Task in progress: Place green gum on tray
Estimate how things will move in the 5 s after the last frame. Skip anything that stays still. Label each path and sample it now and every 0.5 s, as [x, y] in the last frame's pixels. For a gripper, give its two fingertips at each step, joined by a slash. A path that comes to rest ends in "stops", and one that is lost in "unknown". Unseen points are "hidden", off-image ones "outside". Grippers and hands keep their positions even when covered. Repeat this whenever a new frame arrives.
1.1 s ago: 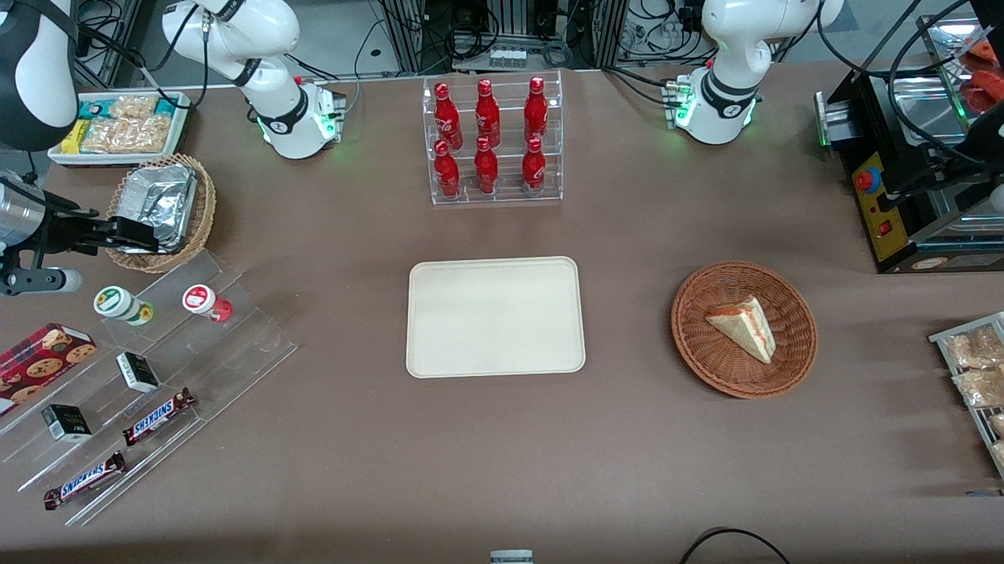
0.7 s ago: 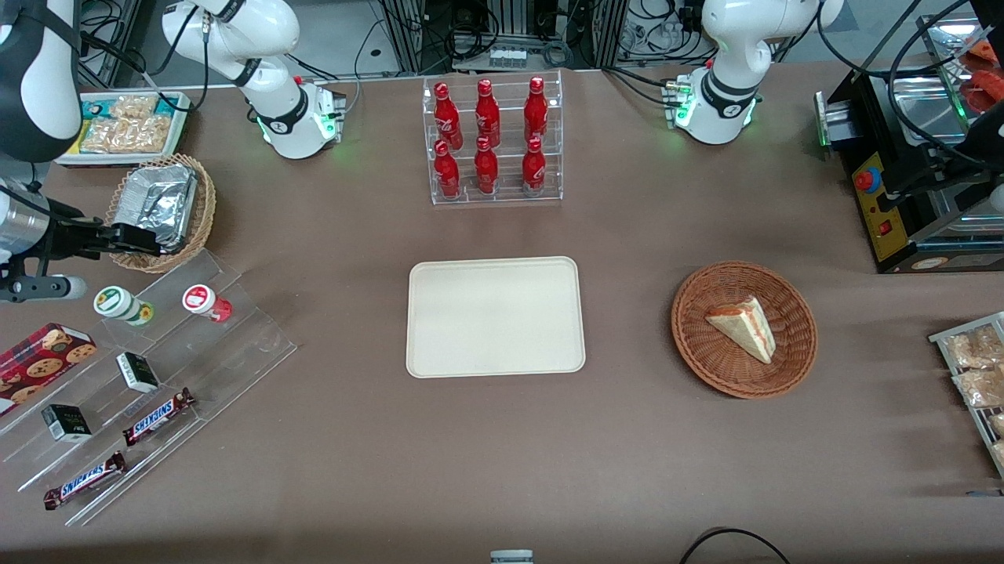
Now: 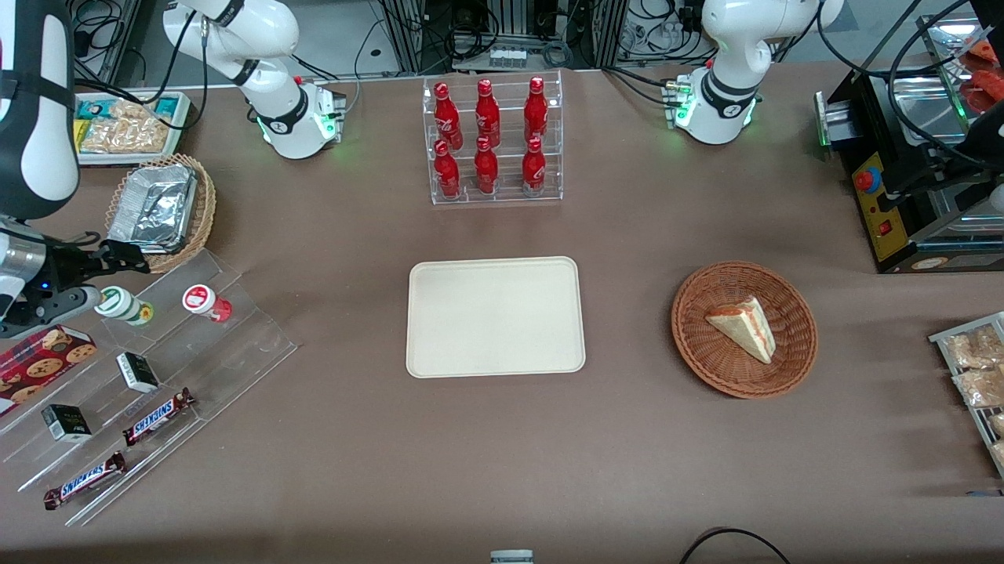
green-and-white gum container: [122, 306] [122, 306] [122, 306] [122, 306] [122, 306] [125, 307] [169, 311] [278, 313] [378, 312] [430, 312] hidden
gripper: [97, 291]/[145, 269] [67, 314]/[111, 280] [77, 316]/[120, 285] [91, 316]/[133, 286] [106, 312]/[133, 292] [99, 311]/[126, 291] [138, 317]/[168, 298] [255, 312]/[286, 300] [366, 302]/[395, 299] [440, 302]/[467, 305] [473, 305]/[498, 309]

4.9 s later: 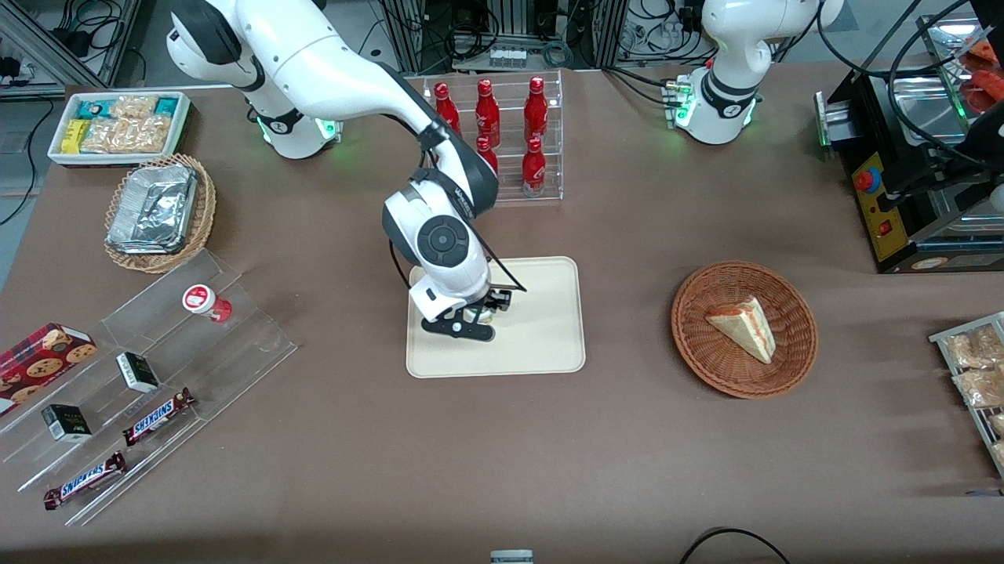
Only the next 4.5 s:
gripper: [466, 304]/[492, 308] [489, 302]/[514, 305] [492, 303]/[517, 306] [481, 303]/[521, 308] [480, 304]/[521, 309] [443, 287]/[489, 287] [365, 289]/[414, 281] [282, 301]/[331, 287] [182, 305]/[230, 289] [142, 268]/[191, 257]

